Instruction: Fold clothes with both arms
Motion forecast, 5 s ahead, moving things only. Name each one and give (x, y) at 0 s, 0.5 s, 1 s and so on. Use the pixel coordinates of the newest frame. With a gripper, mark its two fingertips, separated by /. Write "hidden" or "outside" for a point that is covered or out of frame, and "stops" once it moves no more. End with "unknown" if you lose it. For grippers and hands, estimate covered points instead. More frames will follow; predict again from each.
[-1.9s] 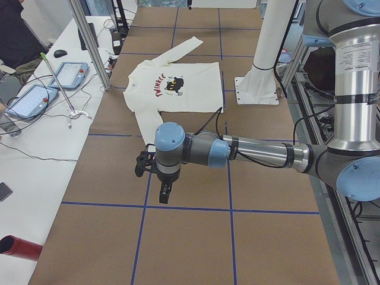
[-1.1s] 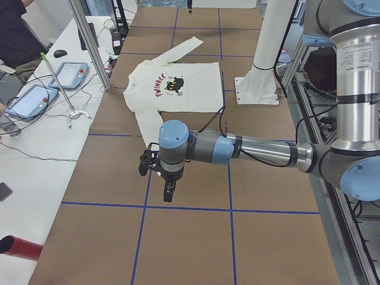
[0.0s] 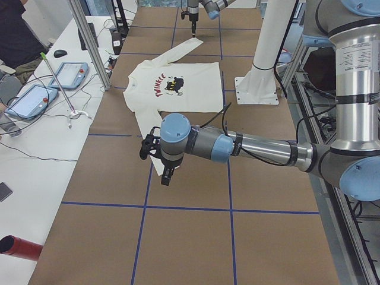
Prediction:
robot's left gripper: (167, 181)/(173, 161) (166, 181)/(173, 161) (166, 181)/(173, 161) (167, 181)/(173, 161) (166, 180)/(173, 160) (165, 179)/(172, 159) (165, 179)/(172, 159) (163, 177)/(170, 157) (162, 173)/(166, 154) (160, 177)/(162, 160) (156, 176)/(158, 162)
robot's right gripper: (194, 38)/(195, 34) (193, 40)/(194, 37) (194, 39)/(194, 39) (189, 39)/(189, 39) (175, 48)/(175, 48) (188, 66)/(188, 66) (197, 89)/(197, 88) (196, 98)/(196, 94) (191, 83)/(192, 79) (177, 58)/(181, 55) (170, 41)/(174, 39)

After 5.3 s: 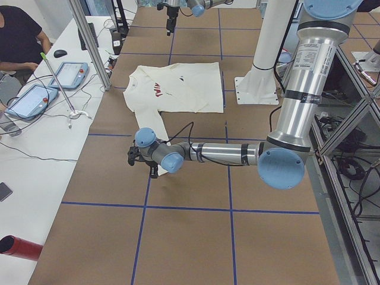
cream long-sleeve shirt: (169, 97) (169, 97) (169, 97) (169, 97) (169, 97) (169, 95) (172, 91) (173, 87) stops
robot's left gripper: (156, 175)/(158, 163) (160, 175)/(161, 164) (162, 176)/(163, 166) (163, 176)/(163, 168) (163, 173)/(163, 171) (161, 141)/(161, 141) (174, 80)/(174, 79) (193, 58)/(193, 58) (196, 57)/(196, 57) (195, 58)/(194, 51) (189, 62)/(188, 53)
robot's right gripper: (169, 37)/(172, 34) (169, 36)/(172, 33) (170, 35)/(174, 32) (171, 35)/(174, 32) (172, 33)/(175, 30) (172, 32)/(176, 29) (173, 27)/(175, 24) (174, 24)/(176, 21) (174, 24)/(176, 21) (174, 25)/(177, 21) (186, 39)/(189, 35)

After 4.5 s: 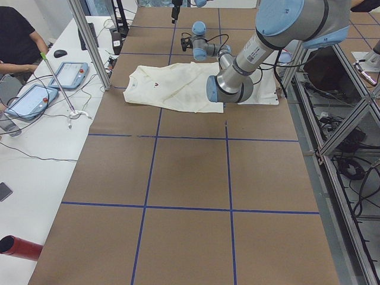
robot's left gripper: (195, 58)/(193, 50) (189, 62)/(188, 54) (184, 68)/(183, 59) (182, 69)/(181, 59) (182, 69)/(181, 59) (182, 70)/(181, 60) (183, 72)/(181, 62) (191, 81)/(189, 72) (210, 98)/(207, 91) (217, 112)/(214, 105) (222, 114)/(219, 108)
robot's right gripper: (174, 25)/(177, 21) (186, 40)/(190, 36) (203, 58)/(208, 54) (211, 64)/(216, 60) (214, 64)/(218, 61) (215, 65)/(218, 63) (216, 64)/(217, 64) stops

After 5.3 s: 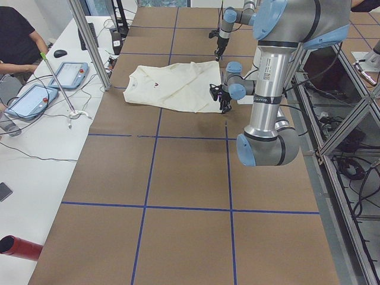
cream long-sleeve shirt: (175, 87) (175, 87) (175, 86) (173, 86) (170, 85) (164, 85) (162, 86) (159, 87) stops
robot's left gripper: (223, 114)/(221, 109) (225, 114)/(223, 111) (225, 111)/(225, 110) (228, 99)/(228, 99) (211, 86)/(211, 86) (180, 84)/(180, 84) (159, 88)/(159, 88) (145, 98)/(145, 98) (142, 105)/(141, 103) (141, 102)/(141, 96) (143, 93)/(142, 87)
robot's right gripper: (217, 62)/(217, 62) (217, 62)/(217, 62) (217, 62)/(217, 62) (220, 57)/(220, 57) (207, 50)/(207, 50) (175, 48)/(175, 48) (153, 51)/(154, 51) (147, 53)/(147, 53) (147, 56)/(147, 56) (146, 55)/(151, 53) (168, 57)/(174, 55)

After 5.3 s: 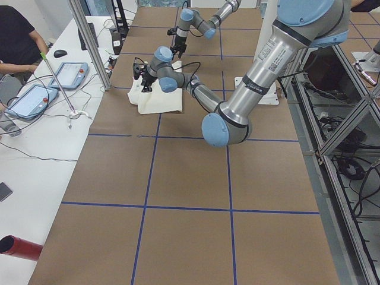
cream long-sleeve shirt: (157, 87) (158, 87) (158, 86) (164, 83) (184, 72) (194, 70) (202, 69) (204, 69) (204, 69) (202, 70) (191, 75)
robot's left gripper: (143, 92)/(142, 85) (144, 91)/(143, 85) (144, 91)/(143, 85) (144, 91)/(143, 85) (154, 82)/(153, 76) (178, 77)/(175, 70) (192, 88)/(188, 80) (193, 92)/(190, 85) (196, 92)/(194, 87) (195, 90)/(195, 90) (172, 89)/(172, 89)
robot's right gripper: (172, 61)/(179, 59) (174, 64)/(181, 62) (178, 63)/(180, 63) (186, 57)/(186, 57) (213, 48)/(213, 48) (236, 49)/(237, 49) (217, 47)/(222, 44) (205, 46)/(212, 44) stops

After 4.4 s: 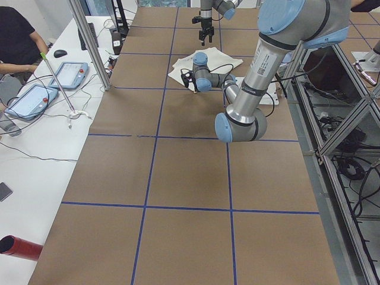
cream long-sleeve shirt: (204, 69) (194, 73) (183, 78) (174, 82) (172, 83) (172, 83) (172, 83) (172, 83) (172, 83) stops
robot's left gripper: (197, 91)/(196, 89) (180, 89)/(180, 89) (148, 86)/(148, 86) (141, 79)/(141, 79) (153, 82)/(153, 75) (155, 82)/(154, 76) (156, 82)/(155, 76) (156, 82)/(155, 76) (156, 82)/(155, 76) (156, 82)/(155, 76) (165, 86)/(163, 79)
robot's right gripper: (204, 47)/(210, 44) (203, 47)/(210, 44) (201, 48)/(208, 45) (197, 50)/(204, 48) (200, 61)/(206, 58) (200, 71)/(208, 68) (197, 72)/(205, 69) (195, 72)/(203, 70) (196, 73)/(203, 70) (199, 71)/(200, 71) (200, 66)/(201, 66)

